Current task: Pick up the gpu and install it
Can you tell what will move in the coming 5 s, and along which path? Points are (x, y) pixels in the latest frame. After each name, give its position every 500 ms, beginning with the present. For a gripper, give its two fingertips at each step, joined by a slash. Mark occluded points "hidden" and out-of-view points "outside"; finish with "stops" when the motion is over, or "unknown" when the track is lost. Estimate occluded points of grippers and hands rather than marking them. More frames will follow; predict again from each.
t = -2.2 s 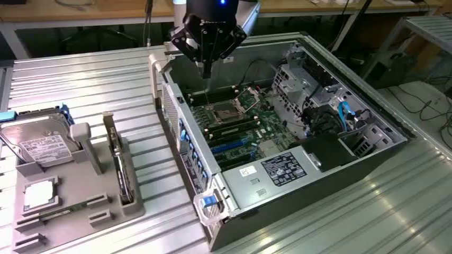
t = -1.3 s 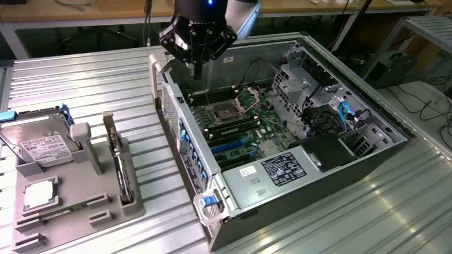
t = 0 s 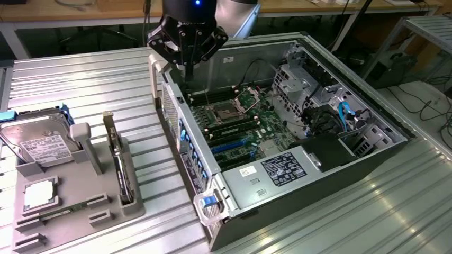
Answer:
gripper: (188, 78)/(188, 78) (185, 79)/(184, 79) (182, 79)/(181, 79) (178, 80)/(178, 80) (175, 80)/(175, 81) (172, 81)/(172, 81) (169, 82)/(168, 82) (166, 82)/(165, 82) (162, 83)/(162, 83) (159, 83)/(159, 83) (157, 84)/(156, 84)

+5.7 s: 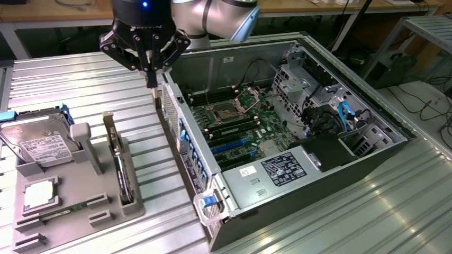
gripper: (153, 84)/(152, 84) (150, 85)/(150, 85) (147, 86)/(146, 86) (144, 86)/(144, 86) (141, 87)/(140, 87) (137, 87)/(137, 87) (134, 88)/(133, 88) (129, 89)/(129, 89) (124, 90)/(123, 90) (118, 91)/(117, 91) (113, 93)/(113, 93)

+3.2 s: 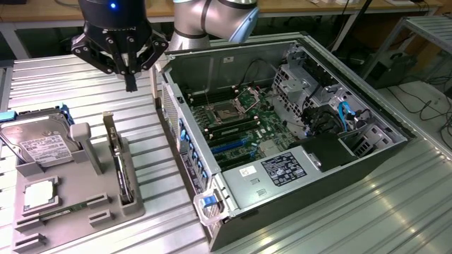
gripper: (132, 88)/(132, 88) (127, 89)/(127, 89) (121, 90)/(121, 90) (116, 92)/(115, 92) (111, 93)/(111, 93) (106, 96)/(105, 96) (101, 99)/(101, 99) (99, 102)/(99, 102) (99, 105)/(98, 106) stops

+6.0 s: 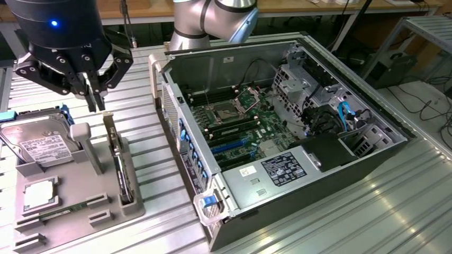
gripper: (99, 107)/(98, 108) (108, 106)/(88, 109) (115, 103)/(80, 109) (117, 104)/(77, 110) (119, 110)/(79, 117) (120, 114)/(80, 122) (120, 116)/(81, 124) (121, 118)/(82, 126) (121, 119)/(83, 127) stops

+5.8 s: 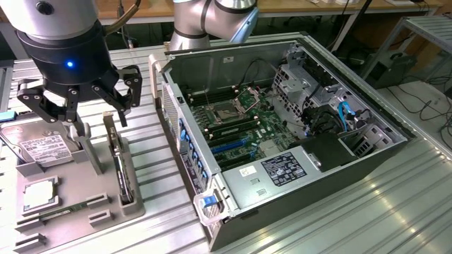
gripper: (122, 124)/(85, 132) (122, 124)/(85, 132) (123, 125)/(85, 133) (123, 125)/(86, 134) (123, 127)/(86, 135) (123, 129)/(87, 137) (124, 130)/(88, 138) (125, 132)/(89, 140) (125, 133)/(89, 141) stops

